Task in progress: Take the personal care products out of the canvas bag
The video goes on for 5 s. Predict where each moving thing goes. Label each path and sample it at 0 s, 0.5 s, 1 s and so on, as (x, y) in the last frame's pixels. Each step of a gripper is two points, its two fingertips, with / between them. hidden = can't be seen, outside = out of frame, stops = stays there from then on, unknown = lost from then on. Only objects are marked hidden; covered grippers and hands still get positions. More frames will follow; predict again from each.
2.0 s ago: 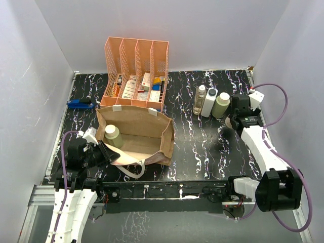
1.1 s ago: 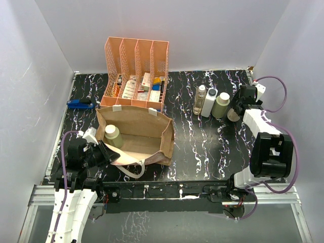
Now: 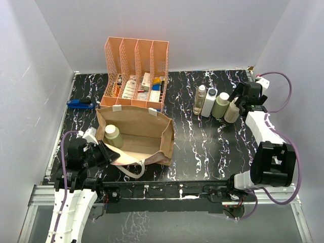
green bottle with cream cap: (113, 136) (113, 136) (113, 136) (111, 136) (111, 136) (110, 137) (110, 137) (109, 136) (108, 135) (111, 135) (119, 133)
tan canvas bag: (136, 137) (136, 137) (136, 137) (132, 136) stops
robot's right gripper: (234, 97)/(250, 106) (220, 91)/(234, 98) (160, 114)/(171, 110) (117, 128)/(130, 115) (121, 125)/(137, 111) (108, 125)/(123, 110) (109, 141)/(121, 126) (108, 146)/(119, 132) (105, 143)/(114, 132) (109, 142)/(118, 131) (116, 129)/(126, 121)

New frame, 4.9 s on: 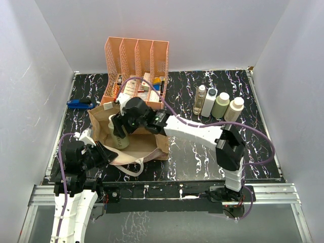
green bottle with cream cap: (118, 133) (126, 134) (128, 135) (129, 136) (128, 135) (128, 134) (133, 121) (159, 104) hidden hidden (183, 102)
robot's right gripper: (115, 132)/(124, 124) (119, 123)/(123, 120) (116, 134)/(128, 121) (124, 136)/(137, 121) (127, 142)/(139, 130) (127, 140)/(137, 131) (129, 121)/(140, 115) (151, 98)/(163, 93) (177, 97)/(193, 94) (178, 108)/(190, 106) (176, 102)/(189, 101)

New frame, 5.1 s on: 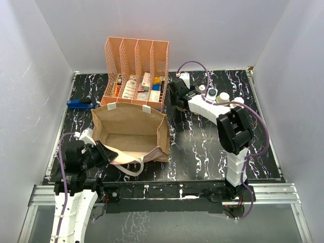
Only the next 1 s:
robot's left gripper: (116, 154)/(117, 153) (101, 145)/(117, 139) (78, 102)/(102, 100)
robot's right gripper: (177, 102)/(189, 101) (172, 98)/(189, 97) (185, 76)/(207, 74)

